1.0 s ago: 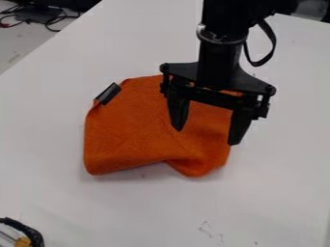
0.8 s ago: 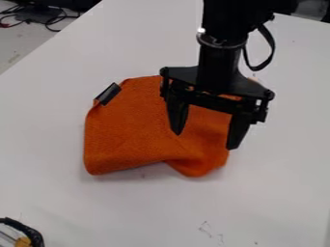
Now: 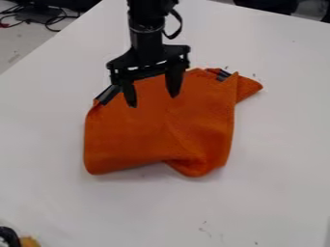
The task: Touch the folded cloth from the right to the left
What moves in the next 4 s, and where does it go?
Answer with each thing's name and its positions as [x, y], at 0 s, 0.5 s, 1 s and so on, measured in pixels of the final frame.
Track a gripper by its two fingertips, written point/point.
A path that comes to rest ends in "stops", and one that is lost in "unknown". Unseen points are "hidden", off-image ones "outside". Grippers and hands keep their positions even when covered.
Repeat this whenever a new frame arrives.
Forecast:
orange folded cloth: [166, 121] [166, 121] [166, 121] [159, 118] [142, 114] [128, 111] [128, 111] [127, 111] [125, 111]
black robot gripper: [134, 107]/[173, 97] [121, 115]/[156, 105] [120, 121]/[151, 112] [112, 116]/[143, 107] [89, 112]/[120, 103] [69, 109]/[100, 99] [63, 108]/[94, 97] [59, 100]/[91, 89] [59, 79]/[94, 68]

